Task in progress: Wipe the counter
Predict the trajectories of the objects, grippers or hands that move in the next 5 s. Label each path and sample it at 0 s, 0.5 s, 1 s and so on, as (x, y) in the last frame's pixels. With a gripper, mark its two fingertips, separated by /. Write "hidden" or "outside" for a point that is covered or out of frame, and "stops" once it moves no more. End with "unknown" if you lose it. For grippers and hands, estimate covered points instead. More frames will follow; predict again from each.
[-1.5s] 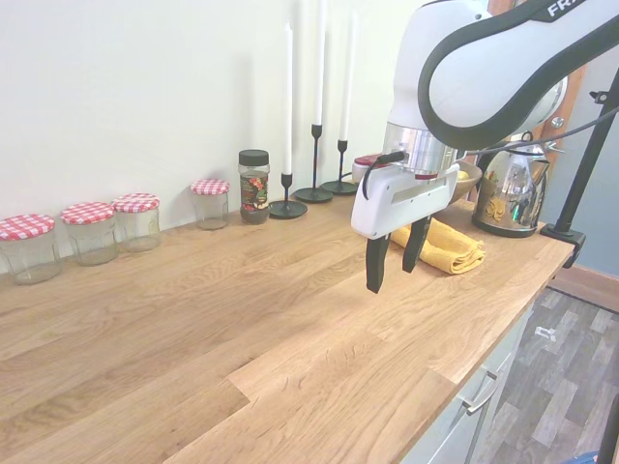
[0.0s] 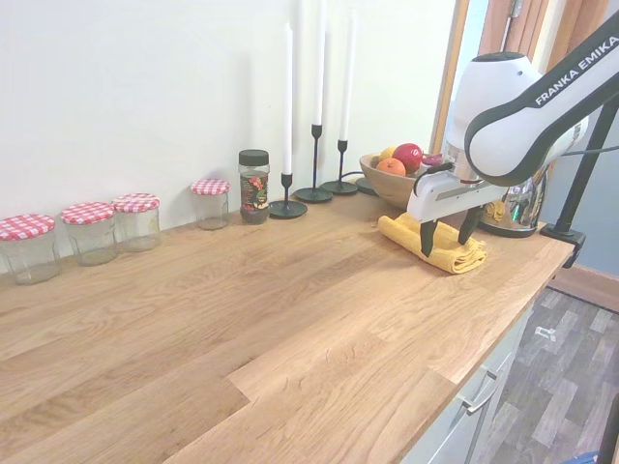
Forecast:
folded yellow cloth: (433, 244) (438, 240) (436, 239) (435, 239) (434, 238) (433, 236) (411, 241) (358, 264) (309, 291) (274, 330) (282, 315)
robot gripper: (427, 255)/(461, 243) (427, 257)/(462, 246) (422, 257)/(456, 246) (425, 255)/(448, 246) (427, 250)/(441, 243) (427, 247)/(439, 240) (402, 251)/(415, 244) (351, 278)/(363, 268) (303, 308)/(316, 296) (272, 352)/(285, 337) (281, 334)/(294, 320)

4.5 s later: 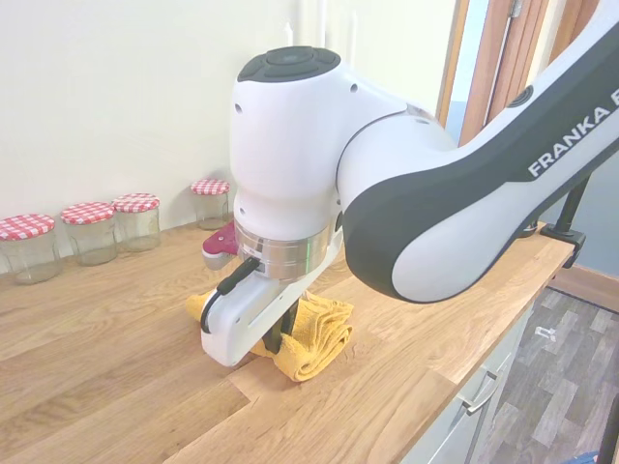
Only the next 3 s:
folded yellow cloth: (274, 330) (282, 315) (300, 291) (329, 265) (366, 249) (400, 240) (420, 236)
robot gripper: (272, 352)/(285, 337) (281, 334)/(294, 320) (300, 307)/(312, 295) (333, 277)/(345, 266) (371, 263)/(383, 254) (405, 255)/(417, 247) (425, 250)/(438, 242)

